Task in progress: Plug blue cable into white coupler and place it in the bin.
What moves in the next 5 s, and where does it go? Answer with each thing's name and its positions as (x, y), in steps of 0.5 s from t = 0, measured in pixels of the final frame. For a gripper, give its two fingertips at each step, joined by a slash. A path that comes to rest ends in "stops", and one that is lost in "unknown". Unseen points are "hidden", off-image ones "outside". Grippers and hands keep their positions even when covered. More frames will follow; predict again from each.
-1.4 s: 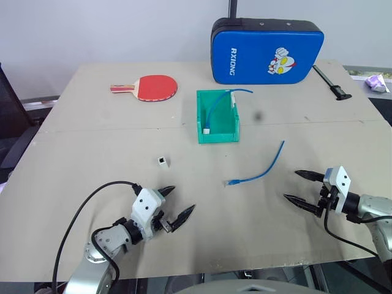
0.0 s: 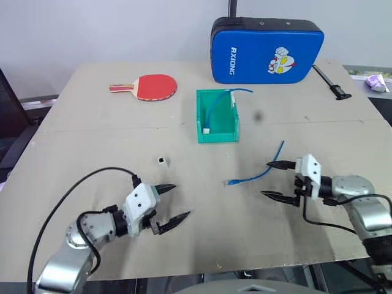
blue ethernet cable: (262, 172) (262, 172) (260, 170) (254, 164) (252, 162) (252, 162) (253, 159) (254, 141) (255, 132) (258, 133) (260, 131)
left gripper: (177, 186)/(191, 211) (180, 174)/(191, 204) (180, 172)/(190, 203) (178, 167)/(189, 197) (200, 153)/(210, 180) (212, 160)/(215, 183) (218, 163)/(220, 173) (232, 159)/(234, 164) (238, 154)/(240, 156) (239, 156)/(241, 158) (238, 155)/(241, 160)
right gripper: (266, 164)/(260, 192) (244, 170)/(243, 190) (232, 175)/(233, 182) (225, 164)/(226, 179) (255, 158)/(251, 182) (272, 180)/(264, 204) (271, 175)/(262, 197) (255, 154)/(251, 168) (247, 146)/(243, 154) (241, 145)/(238, 151) (239, 148)/(237, 151)

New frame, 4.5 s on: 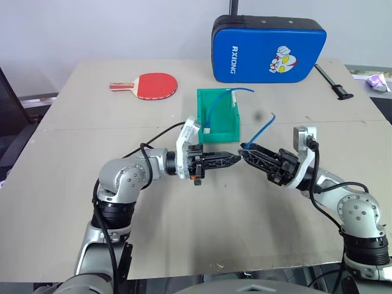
blue ethernet cable: (258, 133) (260, 131) (269, 120) (277, 109) (277, 101) (248, 97) (236, 93) (234, 91) (227, 92) (228, 96) (235, 93)
white coupler: hidden hidden hidden hidden (166, 159) (183, 146) (196, 138) (200, 137) (200, 140) (206, 143) (207, 137)
left gripper: (239, 156)/(241, 158) (238, 155)/(241, 160) (206, 158)/(216, 162) (175, 161)/(192, 163) (159, 159)/(178, 160) (179, 145)/(191, 145) (193, 135)/(202, 137) (197, 133)/(205, 136) (198, 137)/(206, 141) (203, 141)/(211, 145) (198, 129)/(215, 140)
right gripper: (241, 145)/(238, 151) (239, 148)/(237, 151) (242, 139)/(240, 142) (245, 130)/(242, 134) (241, 126)/(238, 130) (214, 128)/(211, 132) (203, 126)/(200, 130) (201, 124)/(198, 128) (202, 130)/(198, 135) (207, 133)/(204, 138) (208, 125)/(205, 129)

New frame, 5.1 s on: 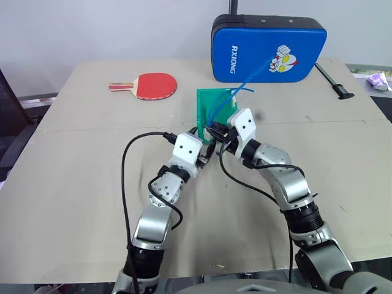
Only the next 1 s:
blue ethernet cable: (236, 92) (242, 65) (223, 94)
white coupler: (207, 135) (208, 114) (210, 126)
left gripper: (197, 127)/(216, 139) (186, 136)/(204, 144) (178, 117)/(195, 125)
right gripper: (208, 123)/(205, 127) (209, 100)/(206, 104) (214, 96)/(212, 100)

